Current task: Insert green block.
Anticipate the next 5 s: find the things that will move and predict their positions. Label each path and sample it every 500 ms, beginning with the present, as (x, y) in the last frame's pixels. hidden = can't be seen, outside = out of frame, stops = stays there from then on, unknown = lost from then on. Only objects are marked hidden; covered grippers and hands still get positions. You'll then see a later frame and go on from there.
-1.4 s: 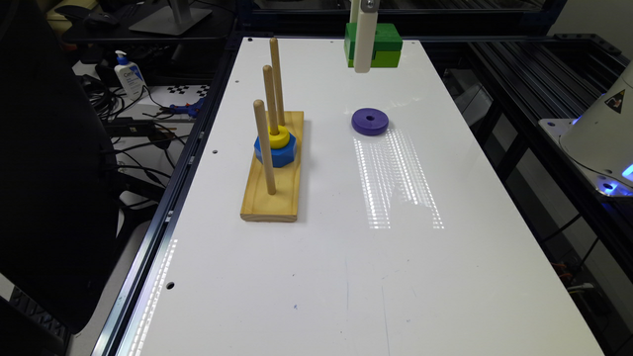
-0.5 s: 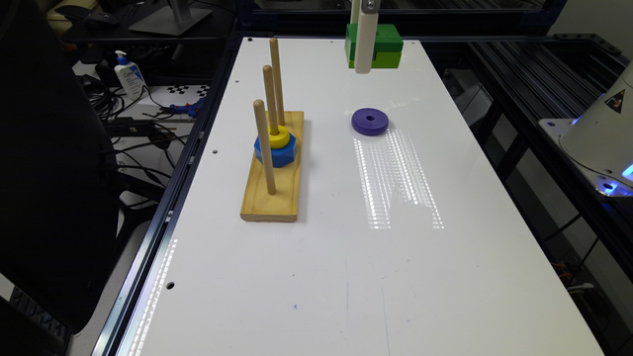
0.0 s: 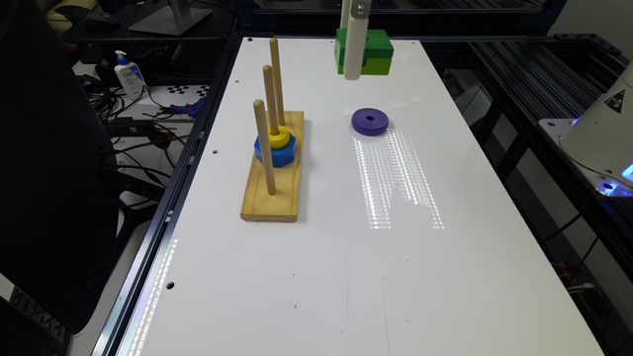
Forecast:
green block: (364, 51) (334, 57) (304, 63) (280, 69) (280, 74) (279, 88) (279, 89) (278, 87) stops
gripper: (354, 56) (320, 59) (296, 63) (278, 71) (280, 78) (279, 92) (279, 91) stops

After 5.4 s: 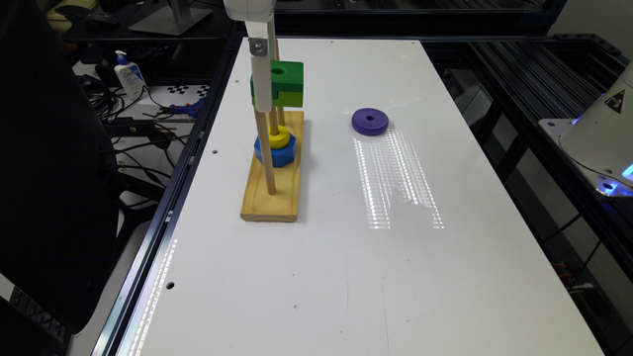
green block: (277, 83) (276, 82) (275, 82) (272, 82) (268, 83) (265, 85) (264, 88) (263, 89) (260, 88) stops
gripper: (277, 85) (277, 84) (276, 83) (273, 84) (269, 84) (265, 88) (265, 89) (265, 90) (262, 89) stops

